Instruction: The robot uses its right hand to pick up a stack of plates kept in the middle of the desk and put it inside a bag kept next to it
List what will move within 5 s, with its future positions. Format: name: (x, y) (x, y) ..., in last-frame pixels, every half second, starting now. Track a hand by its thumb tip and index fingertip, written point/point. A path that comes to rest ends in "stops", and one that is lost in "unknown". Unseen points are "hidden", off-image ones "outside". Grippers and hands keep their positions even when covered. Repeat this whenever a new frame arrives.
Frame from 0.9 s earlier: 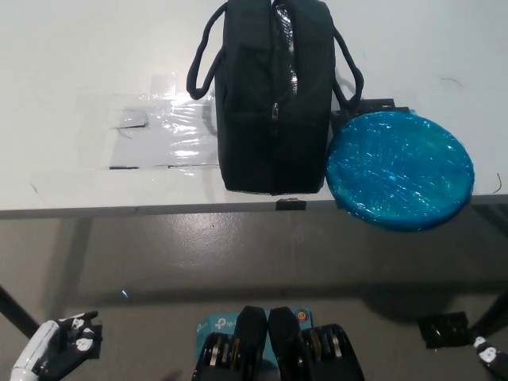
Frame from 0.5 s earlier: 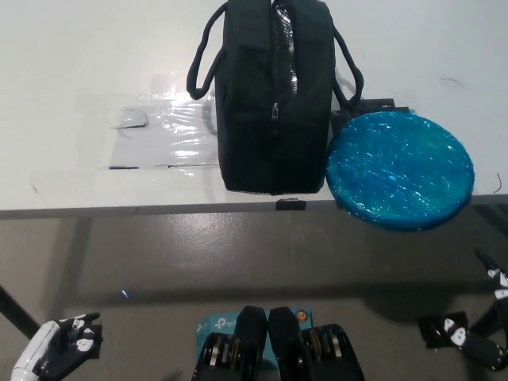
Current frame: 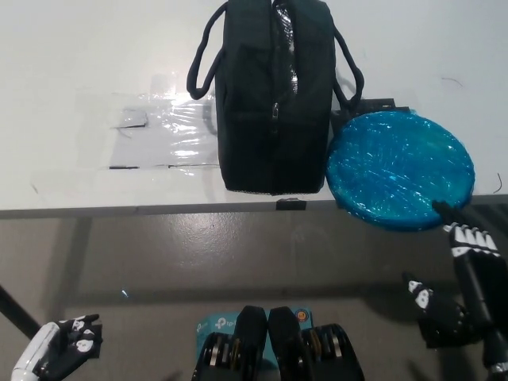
blue plastic-wrapped plate stack: (401, 171) (401, 171) (401, 171) (403, 170) (406, 163) (411, 148) (459, 129) (492, 36) hidden hidden (300, 11)
left robot hand: (100, 333)/(98, 316) (102, 340)/(99, 318) (107, 343)/(106, 318) (110, 345)/(110, 321) (111, 348)/(112, 326) (112, 352)/(111, 326) (112, 353)/(111, 329) (112, 356)/(111, 331) (110, 358)/(110, 333) (112, 360)/(112, 335) (114, 362)/(116, 337)
right robot hand: (406, 275)/(434, 204) (365, 266)/(367, 195) (382, 253)/(363, 190) (399, 237)/(376, 183) (399, 219)/(386, 171) (398, 196)/(402, 152) (444, 164)/(473, 129) (499, 42)/(506, 8) outside outside (309, 8)/(347, 0)

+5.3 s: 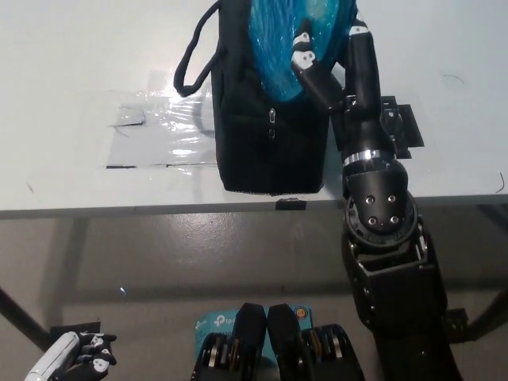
blue plastic-wrapped plate stack: (302, 28) (282, 46) (276, 37) (285, 37) (278, 48) (267, 55) stops
left robot hand: (114, 363)/(116, 337) (114, 365)/(115, 339) (114, 368)/(115, 342) (114, 370)/(115, 344) (114, 372)/(115, 345) (114, 377)/(115, 350) (113, 379)/(114, 357) (113, 379)/(114, 364) (113, 379)/(115, 370) (112, 379)/(113, 366) (111, 379)/(112, 366)
right robot hand: (306, 21)/(345, 0) (278, 53)/(315, 21) (267, 45)/(299, 9) (274, 39)/(308, 7) (266, 62)/(297, 26) (255, 88)/(281, 29) outside outside (382, 150)/(398, 90) (409, 296)/(435, 248) (408, 354)/(432, 311)

